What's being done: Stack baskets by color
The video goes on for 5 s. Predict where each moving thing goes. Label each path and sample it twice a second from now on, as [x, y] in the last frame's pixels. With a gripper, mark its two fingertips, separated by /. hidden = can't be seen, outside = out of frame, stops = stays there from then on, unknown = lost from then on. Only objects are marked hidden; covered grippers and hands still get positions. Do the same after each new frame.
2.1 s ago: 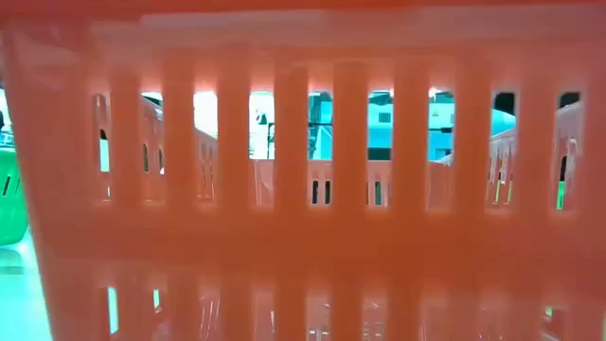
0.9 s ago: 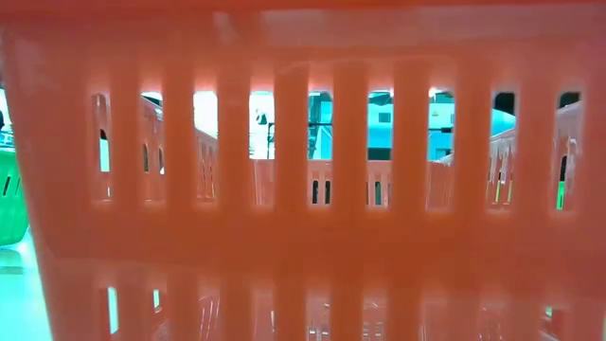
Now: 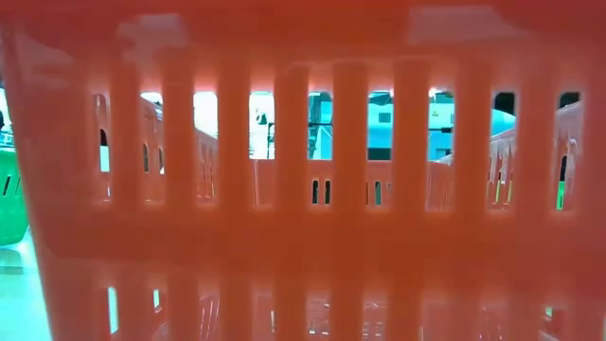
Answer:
black slotted basket: hidden hidden hidden hidden hidden hidden hidden hidden hidden [322, 108] [335, 122]
black robot gripper: outside outside outside outside outside outside outside outside outside [354, 98]/[362, 99] [368, 111]/[375, 113]

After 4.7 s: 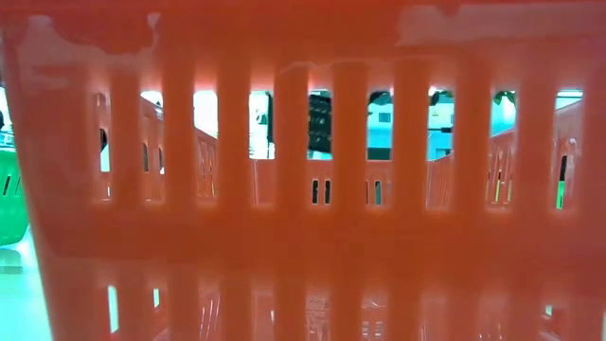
black slotted basket: [317, 121] [346, 122] [363, 126] [340, 142] [345, 169] [347, 186] stops
black robot gripper: [350, 110]/[358, 112] [379, 112]/[387, 114] [396, 117]/[404, 119] [372, 136]/[379, 139] [375, 153]/[383, 155] [360, 144]/[400, 156] [400, 128]/[426, 135] [393, 133]/[428, 142] [387, 139]/[429, 149] [381, 144]/[431, 156] [385, 127]/[402, 133]

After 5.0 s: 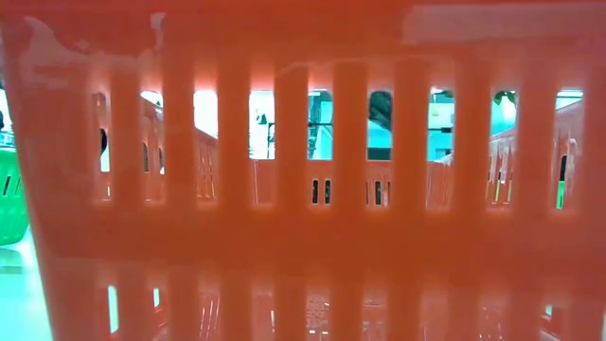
black slotted basket: [347, 186] [349, 148] [352, 110] [349, 113] [348, 119] [349, 127] [350, 136] [350, 145] [350, 158] [350, 172] [349, 185]
black robot gripper: [385, 127]/[402, 133] [369, 110]/[382, 114] [352, 93]/[362, 96] [347, 98]/[356, 100] [347, 103]/[356, 105] [349, 112]/[359, 113] [352, 121]/[362, 122] [355, 130]/[365, 131] [345, 129]/[362, 130] [344, 126]/[365, 127] [342, 89]/[365, 90]

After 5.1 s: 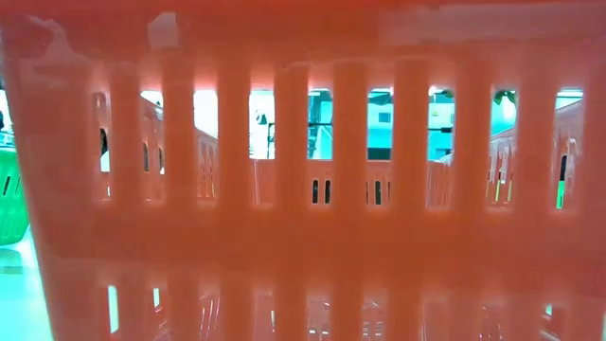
black robot gripper: [341, 81]/[365, 81] outside outside [312, 102]/[333, 106] [304, 146]/[329, 149] [298, 173]/[324, 175] [297, 178]/[322, 180] stops

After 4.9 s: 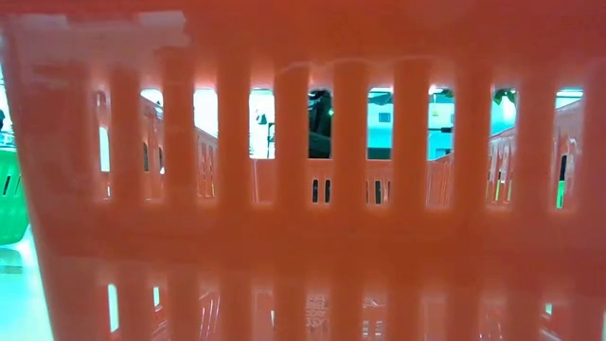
orange slotted basket: hidden hidden hidden hidden [296, 157] [271, 115] [220, 112] [183, 121] [174, 135] [169, 149] [166, 161]
black robot gripper: [299, 178]/[318, 180] [303, 172]/[322, 174] [303, 184]/[314, 186] [303, 186]/[311, 188] [303, 152]/[311, 153] [281, 99]/[289, 101] [233, 92]/[241, 94] [195, 105]/[203, 107] [187, 117]/[195, 119] [185, 129]/[193, 131] [184, 138]/[191, 140]

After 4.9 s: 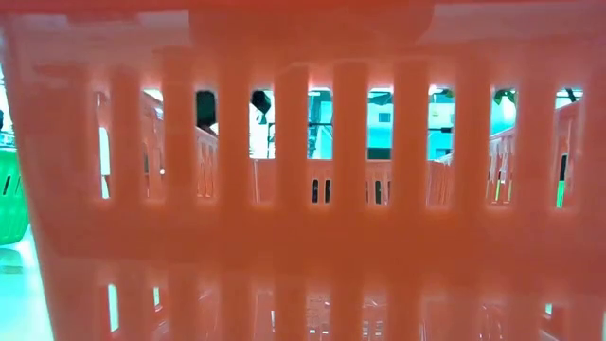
black robot gripper: [184, 138]/[191, 140] outside outside outside outside outside outside outside outside [277, 110]/[313, 111] [207, 131]/[263, 129]

